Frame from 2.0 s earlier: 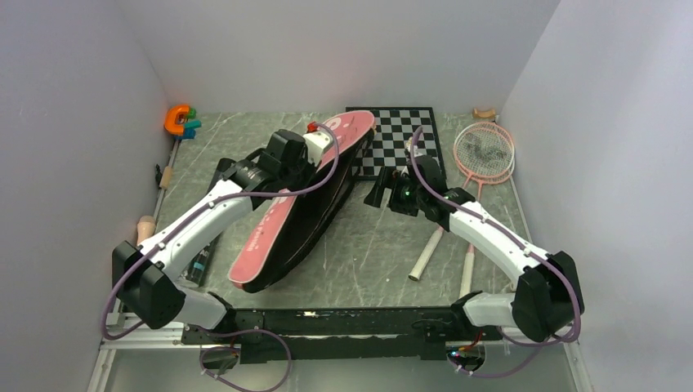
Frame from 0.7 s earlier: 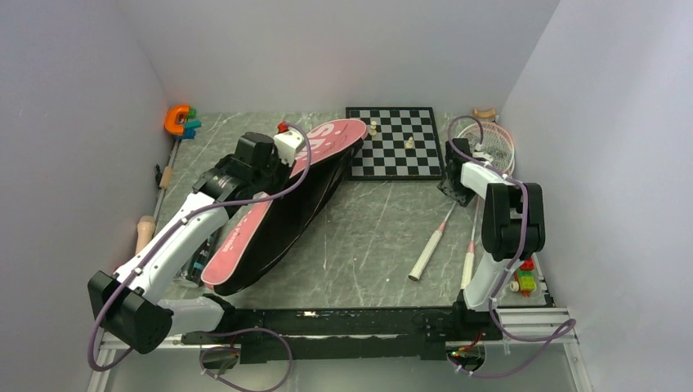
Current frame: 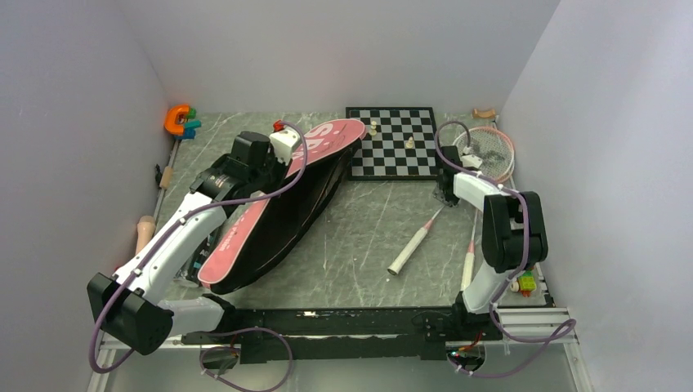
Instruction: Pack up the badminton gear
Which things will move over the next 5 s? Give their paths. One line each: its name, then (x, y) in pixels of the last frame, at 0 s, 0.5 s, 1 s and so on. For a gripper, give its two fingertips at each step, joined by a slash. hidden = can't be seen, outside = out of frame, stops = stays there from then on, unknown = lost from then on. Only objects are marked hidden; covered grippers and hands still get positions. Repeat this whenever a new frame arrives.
pink and black racket bag: (284, 205) (283, 205) (288, 198) (293, 195) (293, 195) (293, 196) (293, 196) (293, 195) (292, 194) (300, 195) (309, 199)
pink badminton racket: (452, 199) (443, 209) (407, 245) (385, 267) (375, 265) (366, 264) (358, 262) (356, 258) (353, 254) (343, 233) (341, 211)
robot's left gripper: (283, 180)/(283, 180) (283, 180)/(283, 180) (291, 183)/(291, 183) (296, 175)/(296, 175) (298, 174)/(298, 174) (290, 177)/(309, 186) (279, 210)/(300, 228) (279, 213)/(289, 222) (283, 215)/(283, 215) (296, 207)/(296, 207) (307, 212)/(307, 212)
robot's right gripper: (446, 201)/(447, 202) (443, 207)/(444, 208) (405, 238)/(407, 238) (380, 260)/(381, 259) (360, 257)/(361, 257) (350, 258)/(351, 257) (347, 248)/(349, 247) (347, 245)/(349, 244) (344, 242)/(346, 242) (334, 225)/(336, 224) (335, 202)/(337, 202)

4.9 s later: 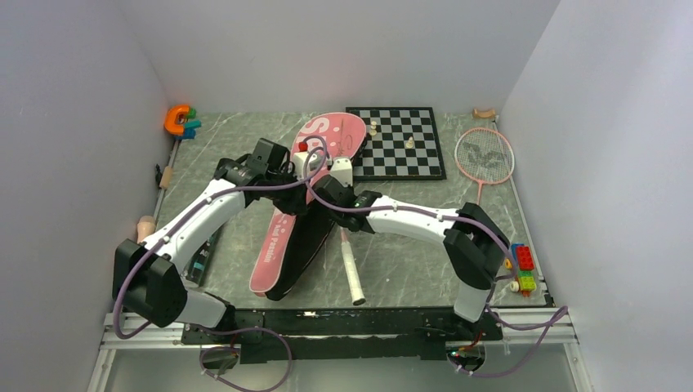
pink and black racket bag: (309, 199) (308, 200) (305, 201) (303, 201) (302, 201) (302, 204) (303, 208) (303, 211) stops
pink badminton racket: (341, 213) (339, 200) (326, 212) (325, 213) (325, 213) (319, 215) (312, 218) (305, 220) (306, 222) (313, 225) (314, 225)
robot's left gripper: (307, 212)/(307, 212) (310, 211)/(310, 211) (311, 213)/(311, 213) (310, 218)/(310, 218) (309, 219)/(309, 219) (303, 221)/(310, 227) (305, 203)/(320, 217) (300, 214)/(306, 220) (295, 217)/(295, 217) stops
robot's right gripper: (336, 206)/(337, 205) (329, 190)/(330, 190) (319, 205)/(332, 208) (332, 187)/(346, 193) (323, 187)/(333, 191) (330, 191)/(330, 191) (323, 182)/(323, 182) (323, 180)/(323, 180) (326, 183)/(331, 184) (388, 165)/(411, 173) (477, 206)/(492, 219)

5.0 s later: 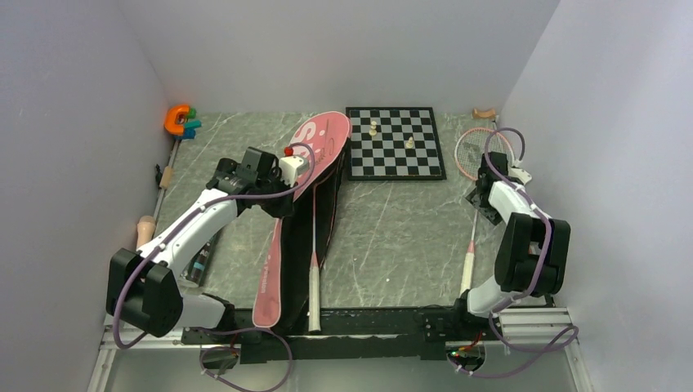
pink badminton racket: (478, 211) (476, 211) (456, 209) (436, 204) (389, 264) (379, 285) (375, 293) (372, 294) (362, 285) (340, 251) (324, 244)
robot's right gripper: (478, 206)/(493, 220) (474, 209)/(480, 214) (457, 209)/(457, 209) (439, 204)/(439, 205) (387, 262)/(387, 262) (380, 293)/(380, 292) (381, 301)/(381, 301) (386, 305)/(386, 305) (360, 282)/(360, 282) (338, 243)/(338, 243) (318, 207)/(318, 207)

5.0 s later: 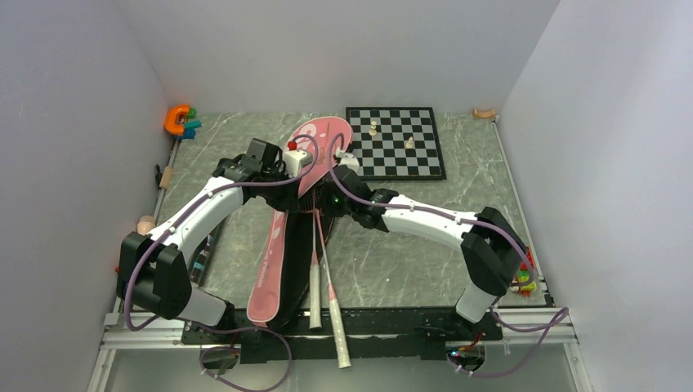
pink badminton racket: (324, 244) (324, 244) (324, 244) (322, 239) (319, 234) (317, 230) (311, 231) (309, 232) (309, 232) (312, 232) (313, 235)
robot's right gripper: (318, 205)/(318, 205) (340, 216)/(351, 218) (325, 242)/(341, 239) (321, 271)/(333, 265) (327, 266)/(328, 266) (321, 244)/(321, 244) (307, 235)/(315, 234) (323, 210)/(336, 211) (318, 215)/(330, 217) (322, 214)/(322, 214) (321, 210)/(321, 210)

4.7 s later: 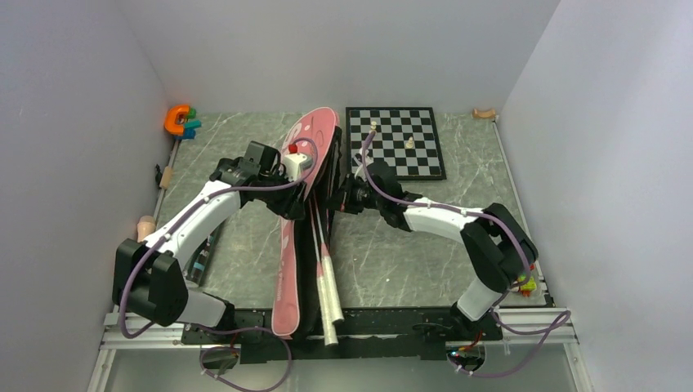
pink and black racket bag: (305, 218) (306, 223) (308, 228) (311, 229) (314, 229) (315, 230) (317, 230) (321, 230) stops
pink badminton racket: (318, 218) (313, 226) (310, 231) (311, 232) (311, 232) (311, 233) (313, 233) (317, 234) stops
pink badminton racket: (315, 232) (311, 239) (309, 244) (310, 245) (311, 246) (312, 247) (313, 247) stops
robot's left gripper: (296, 211)/(305, 217) (304, 206)/(314, 215) (307, 220)/(316, 232) (308, 228)/(315, 237) (311, 234)/(311, 234) (311, 234)/(311, 234) (313, 234)/(313, 234) (317, 235)/(317, 235) stops
robot's right gripper: (324, 206)/(324, 206) (314, 211)/(314, 211) (306, 210)/(306, 210) (304, 215)/(304, 215) (323, 196)/(333, 198) (322, 151)/(336, 158) (324, 147)/(338, 157) (334, 141)/(341, 147) (344, 155)/(351, 158) (344, 154)/(357, 162) (340, 156)/(348, 161)

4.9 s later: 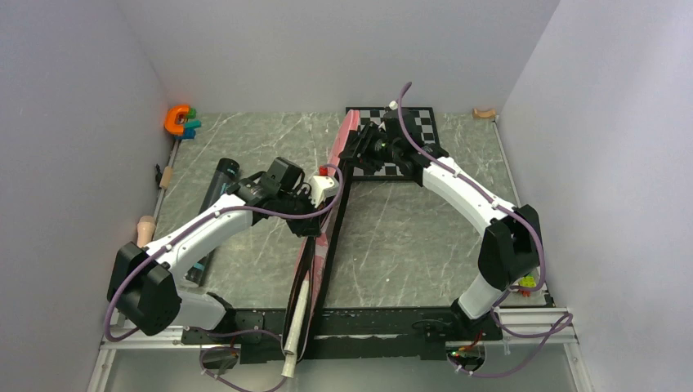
robot's right gripper: (341, 155)/(348, 161) (344, 150)/(351, 156) (347, 152)/(349, 153) (348, 156)/(349, 157) (344, 168)/(352, 172) (354, 153)/(373, 154) (341, 163)/(359, 159) (343, 164)/(356, 161) (348, 155)/(357, 153) (344, 155)/(351, 154) (347, 154)/(349, 154)

